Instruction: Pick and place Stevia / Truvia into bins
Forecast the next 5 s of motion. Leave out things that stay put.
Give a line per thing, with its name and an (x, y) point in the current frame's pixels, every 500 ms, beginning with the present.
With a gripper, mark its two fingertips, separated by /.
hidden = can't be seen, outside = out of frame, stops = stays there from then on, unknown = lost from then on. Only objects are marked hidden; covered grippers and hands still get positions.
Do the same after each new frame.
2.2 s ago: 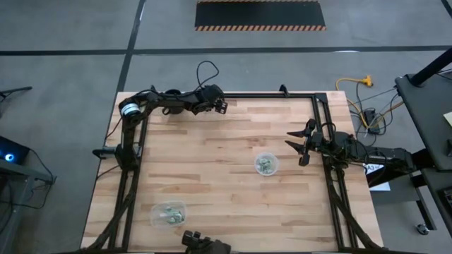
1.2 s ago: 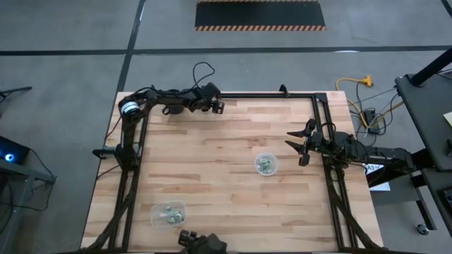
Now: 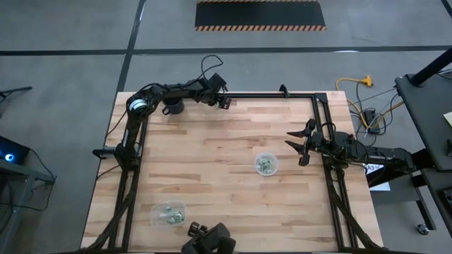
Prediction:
robot's left gripper: (214, 100)/(222, 103) (213, 101)/(222, 103) (215, 103)/(222, 105) (215, 104)/(218, 105) (216, 104)/(216, 104) (219, 102)/(219, 102) (221, 102)/(221, 102) (230, 107)/(230, 107) (235, 121)/(235, 121) (234, 144)/(234, 144) (230, 165)/(230, 165)

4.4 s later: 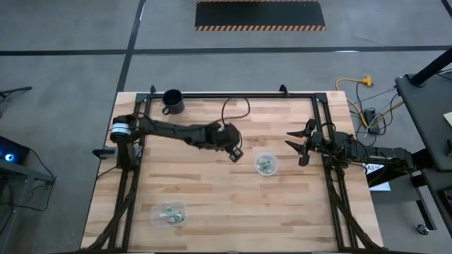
green and white sweetener packet: hidden hidden (225, 185) (214, 195) (200, 205) (185, 210) (175, 215) (177, 219) (181, 226) (179, 222) (176, 215)
robot's left gripper: (235, 140)/(235, 140) (231, 161)/(231, 161) (227, 182)/(227, 182) (216, 200)/(216, 200) (200, 207)/(200, 207) (189, 217)/(189, 217) (170, 224)/(170, 224) (172, 226)/(172, 226) (180, 235)/(180, 235) (177, 231)/(177, 231) (172, 221)/(172, 221)

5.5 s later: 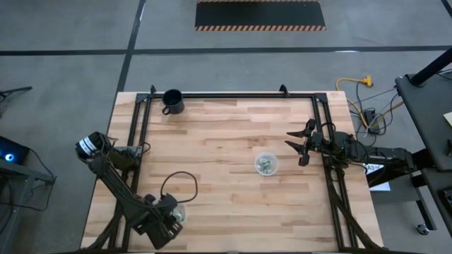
robot's left gripper: (168, 216)/(173, 220) (169, 217)/(176, 226) (192, 193)/(196, 205) (212, 187)/(210, 200) (208, 161)/(206, 174) (205, 144)/(205, 155) (185, 137)/(184, 148) (174, 142)/(171, 154) (171, 139)/(169, 151) (176, 141)/(175, 153) (180, 143)/(180, 155)

